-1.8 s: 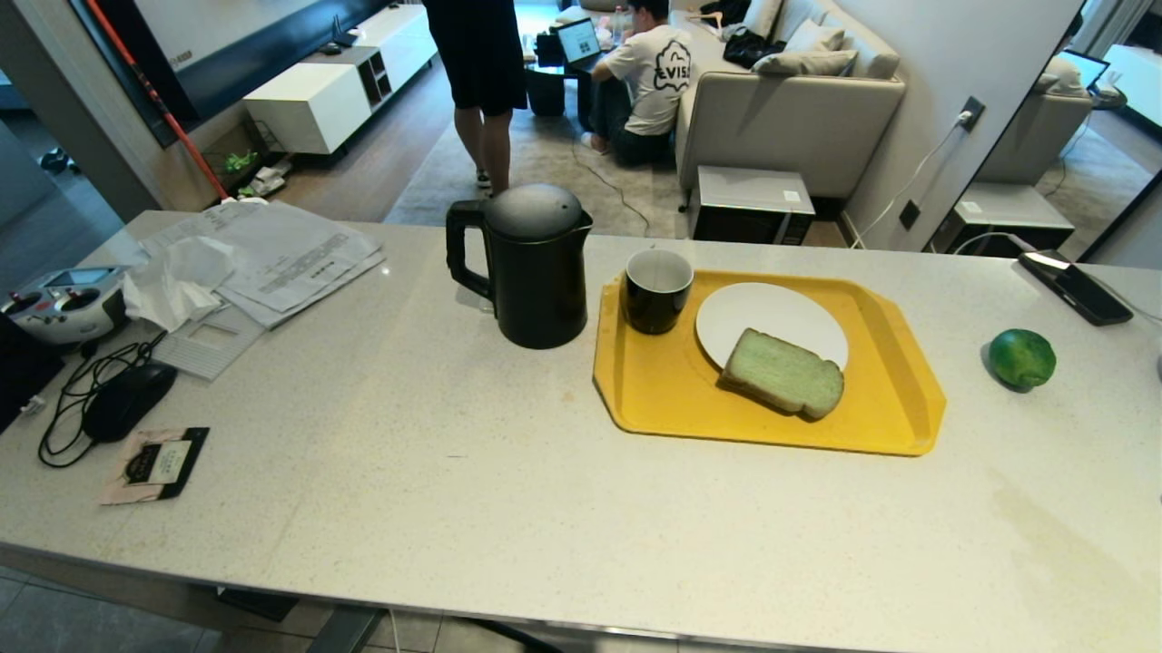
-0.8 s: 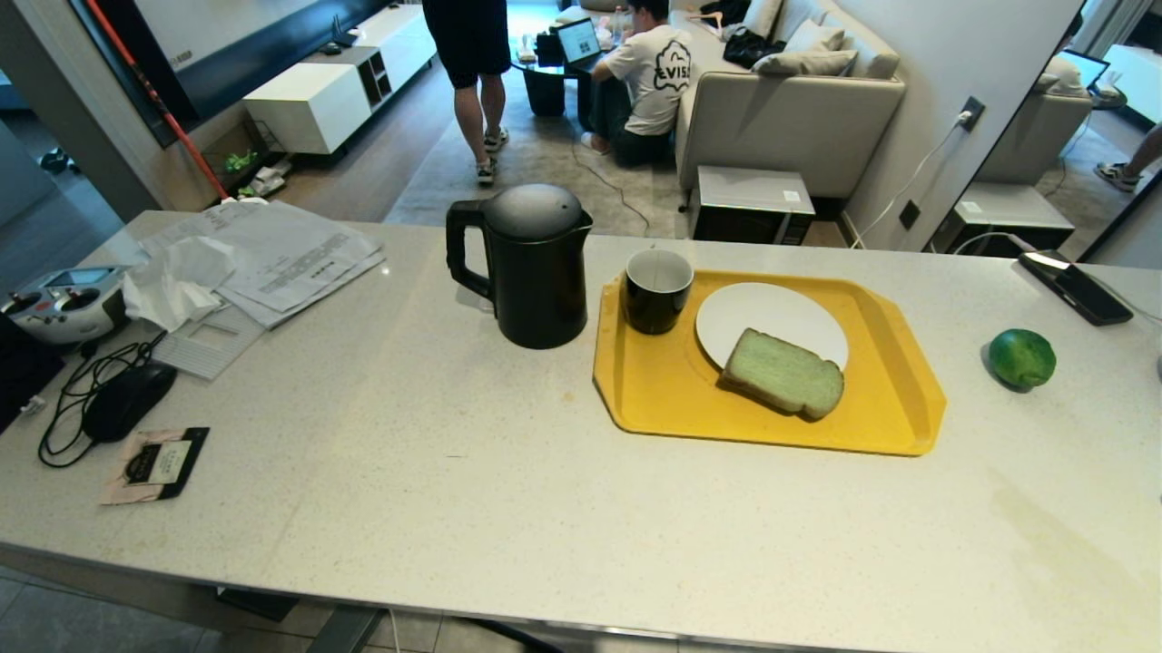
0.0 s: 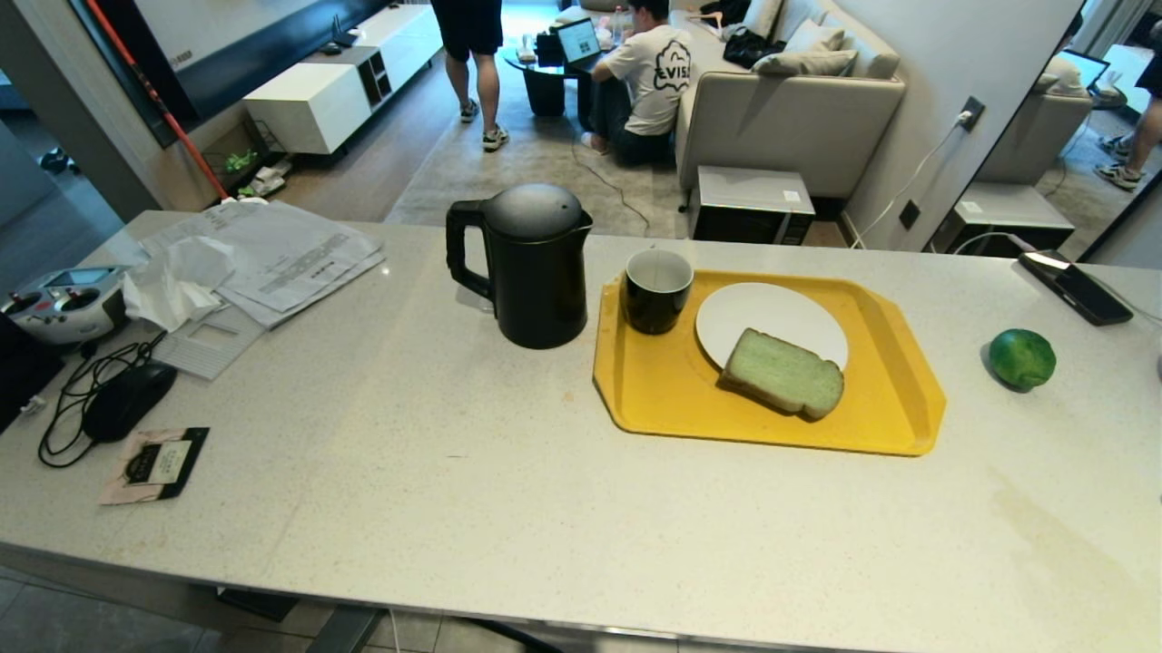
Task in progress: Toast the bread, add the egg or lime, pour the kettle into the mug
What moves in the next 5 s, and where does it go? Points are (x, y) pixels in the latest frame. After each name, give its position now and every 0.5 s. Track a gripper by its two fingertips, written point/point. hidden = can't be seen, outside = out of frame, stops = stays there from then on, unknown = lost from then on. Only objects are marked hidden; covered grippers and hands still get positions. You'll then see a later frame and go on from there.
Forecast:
robot's right gripper: outside outside outside outside (1101, 480)/(1102, 480) (935, 429)/(941, 434) (843, 377)/(881, 425) (828, 360)/(869, 417) (827, 367)/(867, 428) (819, 363)/(857, 424) (810, 363)/(847, 422)

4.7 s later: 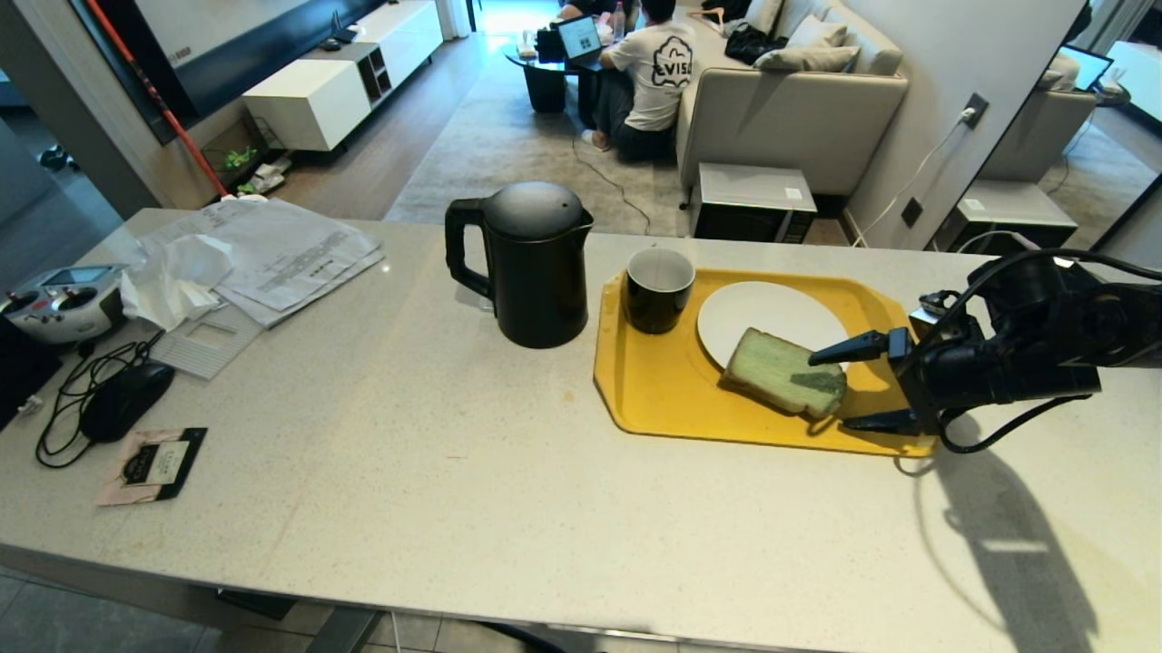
slice of green bread: (782, 374) (782, 374) (782, 374) (782, 374) (782, 374) (782, 373) (780, 370) (781, 358) (829, 334) (969, 317) (1136, 295)
robot's right gripper: (815, 359)/(852, 419) (808, 357)/(843, 418) (798, 353)/(833, 413) (788, 354)/(823, 414) (783, 352)/(817, 412) (784, 354)/(818, 414) (791, 365)/(815, 405) (807, 381)/(808, 383) (847, 351)/(848, 353) (988, 330)/(990, 332) outside

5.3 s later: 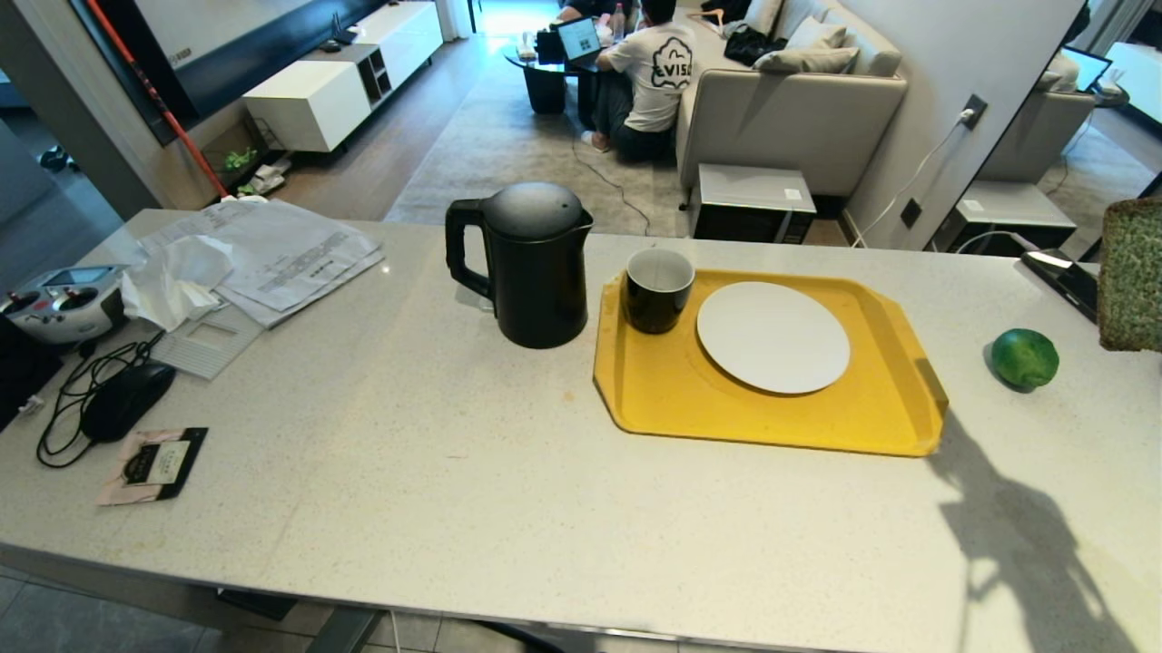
slice of green bread: (1153, 274) (1156, 231) (1158, 211) (1158, 205) (1158, 205) (1158, 207) (1159, 219) (1160, 238) (1160, 245) (1160, 241) (1160, 223)

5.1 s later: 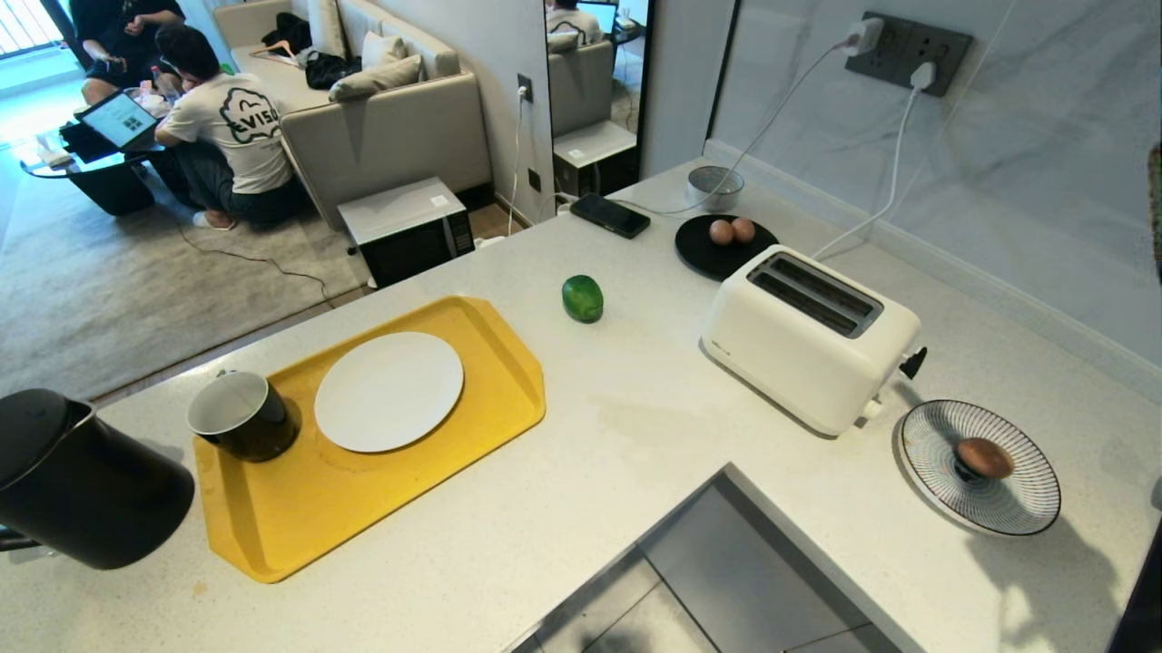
slice of green bread: (1160, 218) (1159, 218) (1127, 227) (1066, 238) (989, 254) (923, 263) (887, 279) (882, 282) (887, 287) (896, 293) (896, 297)
robot's right gripper: outside outside outside outside (1048, 283)/(1050, 281) (972, 272)/(974, 270) (937, 295)/(938, 293) (934, 297)/(936, 295) (940, 303)/(942, 301) (951, 308)/(952, 307) (947, 314)/(948, 312)

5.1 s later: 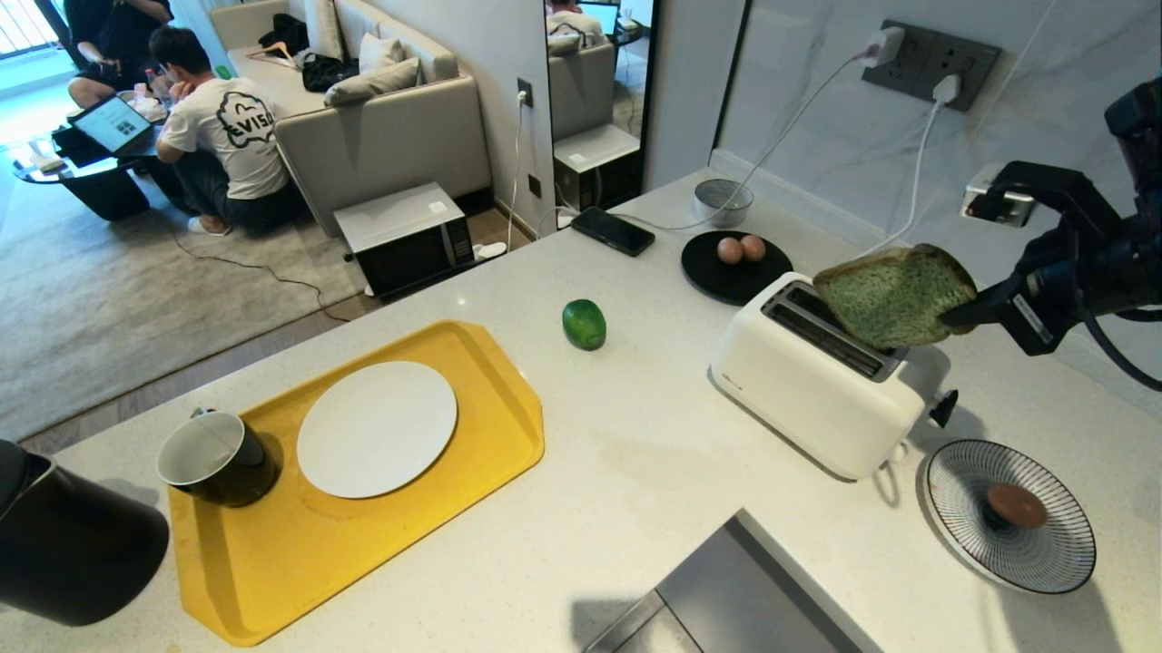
slice of green bread: (895, 298) (883, 303) (876, 305) (872, 311) (867, 315) stops
robot's right gripper: (946, 314)/(947, 312) (934, 317)/(936, 315) (921, 317)/(922, 315) (920, 321)/(921, 320) (911, 324)/(913, 322) (906, 323)/(907, 321) (905, 315)/(906, 313) (906, 322)/(911, 315) (890, 341)/(922, 302) (875, 333)/(920, 285) (914, 321)/(959, 285)

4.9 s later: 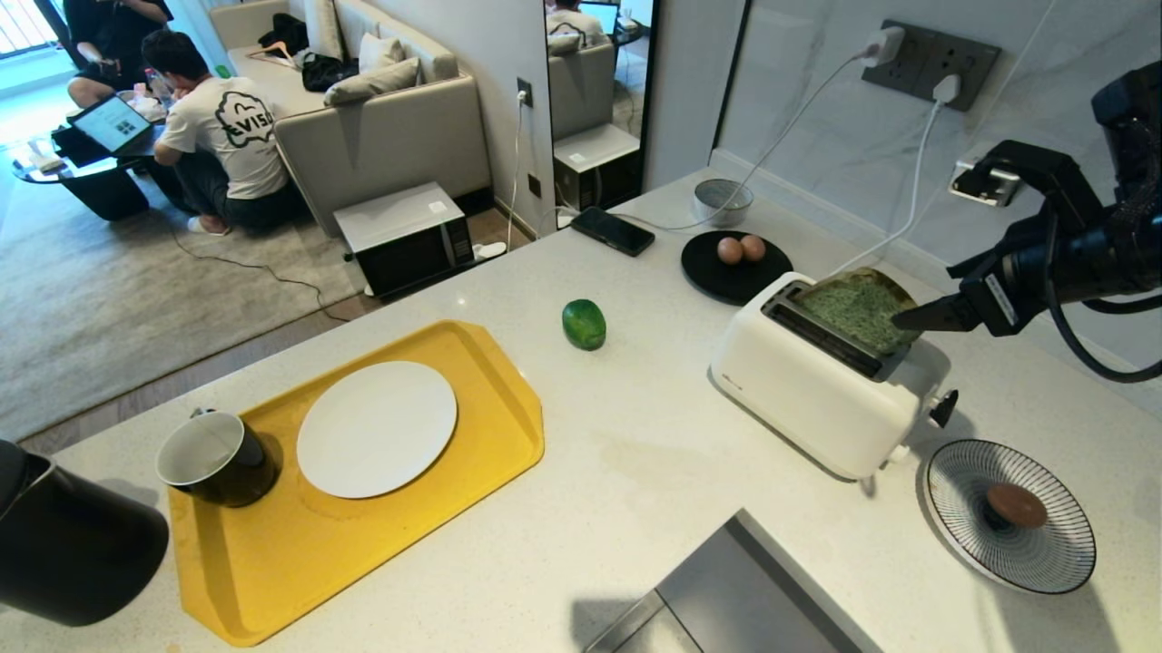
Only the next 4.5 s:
robot's right gripper: (897, 318)/(950, 272) (963, 333)/(967, 331) (972, 359)/(973, 359) (942, 342)/(943, 341) (927, 329)/(928, 328) (911, 315)/(912, 314) (907, 309)/(908, 308) (924, 318)/(925, 318) (947, 339)/(948, 338) (961, 383)/(962, 382)

